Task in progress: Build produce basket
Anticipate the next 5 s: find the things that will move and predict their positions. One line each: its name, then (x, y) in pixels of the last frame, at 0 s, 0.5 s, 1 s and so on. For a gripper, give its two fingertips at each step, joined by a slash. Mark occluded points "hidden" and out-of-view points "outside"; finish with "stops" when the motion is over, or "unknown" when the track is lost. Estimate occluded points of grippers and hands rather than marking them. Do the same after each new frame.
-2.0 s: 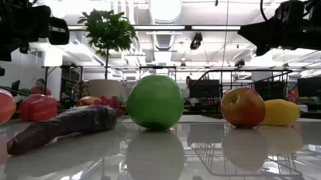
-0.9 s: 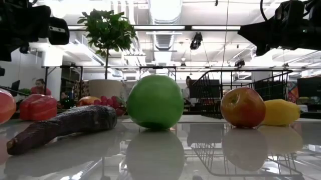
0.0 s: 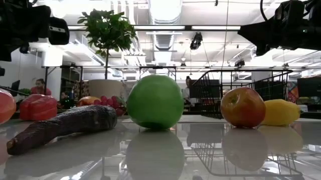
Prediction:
robot's left gripper: (50, 17)/(50, 17) (48, 3)/(48, 3) outside outside outside outside outside outside stops
robot's right gripper: (236, 40)/(235, 42) (235, 41)/(234, 46) (234, 48)/(234, 52) (231, 20)/(230, 23) (229, 2)/(227, 5) outside (252, 18)/(250, 20) (265, 53)/(248, 54) (258, 82)/(231, 77) (256, 89)/(227, 85) (260, 101)/(229, 99)

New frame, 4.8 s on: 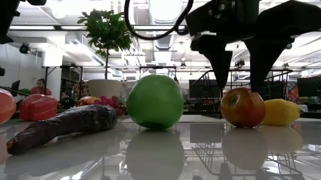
red-yellow apple: (243, 107) (247, 107) (240, 93) (224, 76) (207, 59) (203, 61) (215, 83) (220, 97) (219, 104) (221, 107) (221, 107)
robot's right gripper: (253, 91)/(224, 89) (260, 105)/(231, 102) (244, 85)/(223, 85) (149, 6)/(155, 13) (177, 23)/(187, 30) (200, 58)/(212, 61) (210, 81)/(222, 82) (213, 94)/(225, 94) (211, 98)/(225, 98) (211, 92)/(227, 92) (204, 58)/(216, 64)

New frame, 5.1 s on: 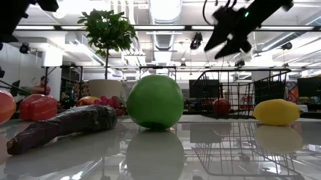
purple eggplant: (63, 127) (63, 127) (63, 127) (63, 127) (63, 127) (63, 127) (63, 127) (63, 127) (62, 127) (67, 117) (106, 68)
robot's left gripper: outside outside outside (148, 7)/(148, 7) (130, 24)/(130, 24) (78, 51)/(78, 51) (80, 75)/(93, 71) (73, 102)/(100, 96) (77, 123)/(104, 119) (86, 123)/(96, 121) (101, 77)/(108, 74)
robot's right gripper: (205, 50)/(214, 57) (223, 20)/(218, 31) (238, 3)/(222, 15) outside/(222, 8) (232, 6)/(217, 16) (234, 10)/(218, 19) (235, 14)/(219, 23) (235, 15)/(219, 24) stops

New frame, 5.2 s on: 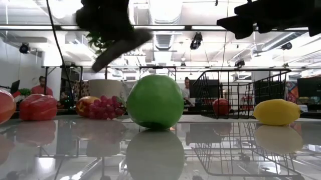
purple eggplant: (122, 48) (166, 11) (182, 13) (183, 13) (188, 15) (199, 21) (211, 31) (211, 55) (209, 80) (208, 89) (207, 96)
robot's left gripper: (132, 43)/(136, 39) outside outside outside outside outside outside outside outside outside outside
robot's right gripper: (233, 11)/(218, 22) outside outside outside outside outside/(197, 0) (203, 14)/(207, 16) (200, 48)/(205, 50) (200, 70)/(206, 71) (199, 81)/(205, 82) (198, 83)/(207, 83)

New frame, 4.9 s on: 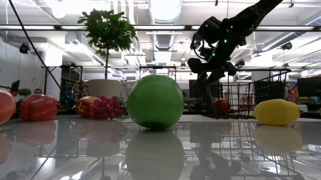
purple eggplant: (207, 95) (206, 102) stops
robot's left gripper: outside outside (106, 49)/(103, 47) (103, 56)/(100, 56) (103, 56)/(100, 56) (91, 62)/(99, 58) (42, 85)/(59, 87) (32, 91)/(50, 95) (31, 91)/(51, 95) (30, 91)/(51, 95) (28, 92)/(50, 96)
robot's right gripper: (198, 83)/(206, 83) (198, 77)/(208, 77) (193, 41)/(200, 45) (182, 20)/(186, 27) (179, 19)/(184, 27) (186, 28)/(189, 34) (188, 32)/(188, 34) (195, 47)/(194, 46) (195, 47)/(193, 46) (197, 54)/(196, 52) (199, 58)/(197, 56)

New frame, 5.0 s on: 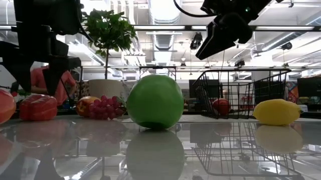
red bell pepper: (39, 107) (39, 107) (38, 107) (38, 107) (38, 107) (38, 107) (39, 107) (60, 89) (86, 64) (117, 36) (146, 13)
robot's left gripper: (28, 92)/(50, 96) (25, 92)/(55, 96) (19, 92)/(49, 99) (14, 93)/(45, 101) (18, 96)/(49, 103) (21, 99)/(51, 106) (25, 105)/(55, 112) (31, 105)/(51, 110) (67, 77)/(81, 81) (117, 37)/(123, 35) (146, 13)/(148, 6)
robot's right gripper: (199, 58)/(197, 56) (199, 57)/(197, 56) (198, 57)/(197, 56) (198, 57)/(197, 56) (198, 57)/(197, 56) (198, 57)/(197, 56) (199, 58)/(197, 56) (199, 58)/(197, 56) (192, 49)/(191, 51) (179, 28)/(180, 36) outside/(169, 8)

